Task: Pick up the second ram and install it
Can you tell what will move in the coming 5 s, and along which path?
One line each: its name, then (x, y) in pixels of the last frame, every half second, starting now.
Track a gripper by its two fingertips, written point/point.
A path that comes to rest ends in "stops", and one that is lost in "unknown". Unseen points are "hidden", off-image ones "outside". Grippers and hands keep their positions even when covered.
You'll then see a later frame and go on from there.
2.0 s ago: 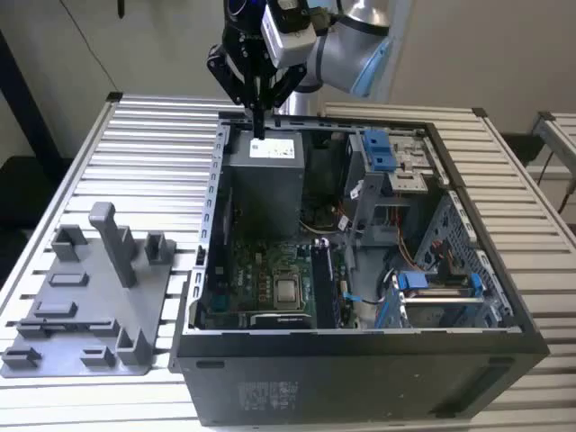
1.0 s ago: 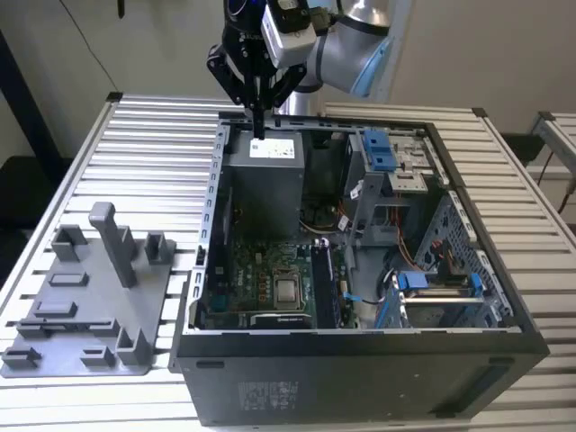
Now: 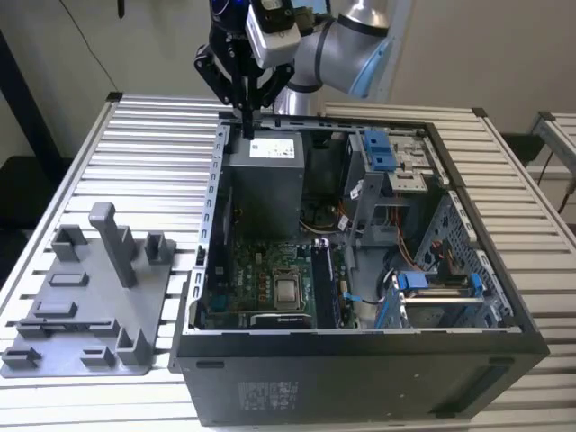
gripper: (237, 157)/(237, 157) (223, 158)/(223, 158) (211, 160)/(211, 160) (200, 161)/(199, 161) (188, 163)/(188, 163) (176, 164)/(175, 164) (164, 165)/(164, 165) (158, 165)/(158, 165) (155, 166)/(154, 166) (151, 166)/(151, 166) (147, 166)/(147, 166)

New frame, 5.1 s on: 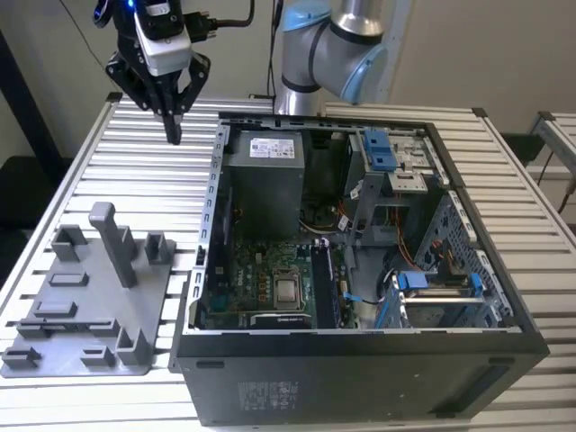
gripper: (146, 166)/(146, 166) (142, 167)/(141, 167) (139, 167)/(138, 167) (134, 168)/(134, 168) (125, 168)/(124, 168) (109, 170)/(109, 170) (94, 171)/(94, 171) (81, 172)/(80, 172) (68, 173)/(68, 173) (58, 173)/(58, 173) (50, 174)/(50, 174)

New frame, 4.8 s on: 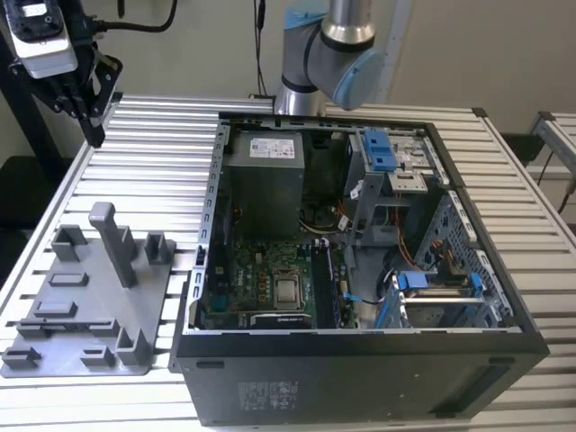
gripper: (53, 174)/(53, 174) (48, 174)/(47, 174) (47, 174)/(47, 174) (44, 178)/(43, 178) (34, 185)/(34, 185) (27, 193)/(26, 193) (19, 203)/(18, 203) (10, 213)/(9, 213) (2, 222)/(1, 222) outside outside

